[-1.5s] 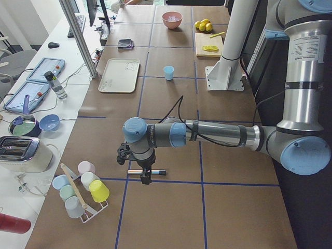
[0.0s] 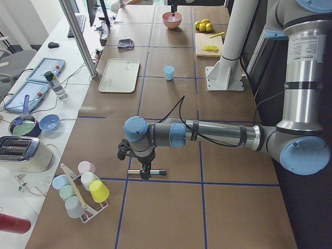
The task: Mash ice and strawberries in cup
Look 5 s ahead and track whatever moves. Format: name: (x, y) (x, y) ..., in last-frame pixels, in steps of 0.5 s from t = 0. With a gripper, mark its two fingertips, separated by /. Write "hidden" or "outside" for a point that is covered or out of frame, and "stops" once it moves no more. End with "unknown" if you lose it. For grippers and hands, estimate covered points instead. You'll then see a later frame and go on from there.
clear ice cube: (172, 19) (172, 19) (172, 19) (172, 19) (172, 19) (172, 18) (172, 16) (172, 15) (170, 31) (168, 47) (167, 59)
robot's right gripper: (174, 17)/(176, 13) (175, 19)/(177, 15) (173, 20)/(176, 16) (173, 20)/(175, 16) (173, 21)/(175, 17) (173, 22)/(175, 18) (173, 20)/(174, 19) (172, 17)/(173, 16) (167, 28)/(169, 28) (166, 50)/(169, 50) (166, 62)/(168, 61)

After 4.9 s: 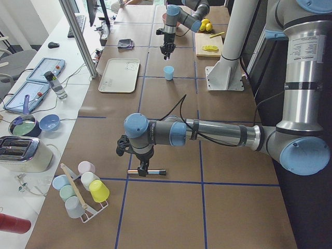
robot's right gripper: (165, 60)/(167, 59) (167, 64)/(169, 63) (166, 65)/(170, 64) (162, 61)/(170, 59) (160, 41)/(166, 39) (162, 22)/(166, 18) (165, 16)/(165, 11) (167, 15)/(167, 10) (169, 16)/(168, 11) (170, 19)/(169, 14) (171, 21)/(170, 17)

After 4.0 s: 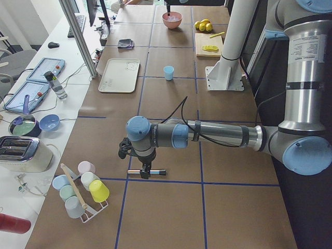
clear ice cube: (171, 19) (171, 19) (171, 19) (171, 19) (169, 19) (165, 17) (166, 35) (167, 48) hidden hidden hidden
robot's right gripper: (169, 16)/(168, 12) (170, 19)/(169, 14) (171, 21)/(170, 17) (171, 21)/(171, 19) (171, 21)/(170, 19) (166, 18)/(166, 17) (162, 35)/(164, 34) (168, 55)/(169, 54) (166, 64)/(167, 63) (166, 67)/(170, 65) (164, 56)/(169, 52)

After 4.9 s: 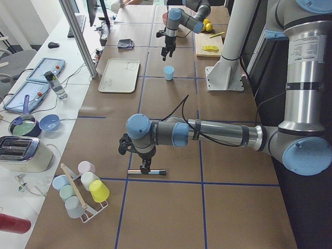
robot's right gripper: (164, 61)/(170, 57) (164, 38)/(167, 34) (166, 21)/(167, 16) (172, 17)/(170, 12) (175, 16)/(170, 11) (176, 16)/(171, 13) (176, 16)/(171, 13) (177, 17)/(171, 14) (177, 18)/(172, 15) (176, 18)/(173, 16) (173, 18)/(172, 17)

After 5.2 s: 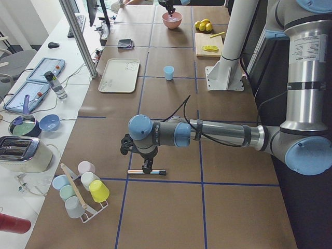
robot's left gripper: (150, 170)/(155, 152) (150, 170)/(155, 152) (150, 169)/(154, 152) (150, 169)/(154, 152) (150, 168)/(154, 151) (150, 167)/(154, 150) (151, 167)/(155, 149) (151, 156)/(155, 139) (160, 139)/(163, 126) (165, 139)/(167, 127) (166, 140)/(168, 128)
robot's right gripper: (172, 18)/(171, 17) (169, 15)/(168, 14) (166, 26)/(165, 25) (166, 47)/(167, 46) (166, 60)/(167, 59) (169, 65)/(169, 64) (168, 68)/(170, 65) (164, 59)/(167, 56) (160, 34)/(164, 32) (160, 25)/(163, 23) (160, 25)/(162, 23)

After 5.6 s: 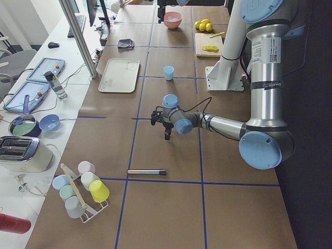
small red strawberry: (168, 133) (165, 125) (163, 116) (163, 104) (167, 88) (170, 72) (171, 63) (170, 63) hidden hidden hidden
robot's left gripper: (167, 139)/(169, 129) (168, 136)/(169, 132) (166, 129)/(167, 125) (163, 94)/(164, 91) (174, 69)/(175, 65) (175, 67)/(176, 63) (172, 66)/(173, 62) (171, 66)/(172, 62) (170, 68)/(172, 59) (161, 73)/(163, 65) (148, 101)/(152, 91)
robot's right gripper: (160, 25)/(162, 23) (160, 25)/(162, 23) (160, 24)/(162, 22) (160, 22)/(162, 21) (160, 22)/(162, 20) (160, 21)/(162, 19) (160, 20)/(163, 18) (160, 20)/(163, 18) (160, 20)/(163, 18) (160, 15)/(163, 13) (160, 10)/(162, 7)

